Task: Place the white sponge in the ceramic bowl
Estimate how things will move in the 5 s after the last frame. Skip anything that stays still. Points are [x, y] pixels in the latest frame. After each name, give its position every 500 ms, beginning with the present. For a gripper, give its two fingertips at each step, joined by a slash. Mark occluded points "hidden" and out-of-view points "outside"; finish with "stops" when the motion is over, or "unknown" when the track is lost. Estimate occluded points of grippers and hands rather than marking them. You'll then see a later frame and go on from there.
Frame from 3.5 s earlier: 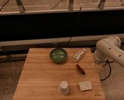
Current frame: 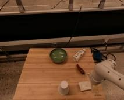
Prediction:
robot's right gripper: [92, 92]/[86, 76] [91, 94]/[84, 79] [91, 96]/[84, 80] [91, 97]/[83, 81] [90, 97]/[83, 82] [87, 93]/[84, 86] [85, 86]/[85, 85] [84, 81]/[83, 80] [84, 79]/[83, 76] [88, 90]/[82, 79] [87, 91]/[80, 78]

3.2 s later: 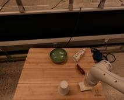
robot's right gripper: [85, 85]/[85, 84] [84, 79]/[83, 77] [85, 84]/[82, 78] [89, 92]/[80, 78] [86, 87]/[81, 77] [85, 81]/[82, 77] [88, 87]/[81, 75] [89, 89]/[81, 75] [89, 91]/[80, 77] [88, 93]/[79, 80] [86, 92]/[80, 83]

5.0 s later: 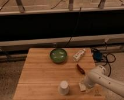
white sponge: [85, 86] [86, 85] [86, 84] [86, 81] [85, 76] [83, 71] [80, 68] [77, 63] [72, 59] [69, 57] [67, 55]
robot's right gripper: [86, 92]/[80, 83] [84, 88]/[83, 86] [84, 86]/[83, 85] [84, 82]/[83, 81] [82, 78]/[82, 77] [80, 72]/[80, 72] [78, 68]/[77, 67] [75, 64]/[74, 64] [71, 61]/[71, 60] [67, 58]/[67, 58] [65, 56]/[65, 56]

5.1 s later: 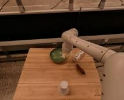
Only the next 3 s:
white sponge: [66, 55] [65, 53] [64, 53] [64, 52] stops
robot's right gripper: [65, 56]/[65, 56] [64, 55]/[63, 54] [63, 54]/[63, 54] [62, 54]/[62, 53] [62, 53]/[62, 53] [63, 54]/[61, 52] [63, 55]/[60, 51]

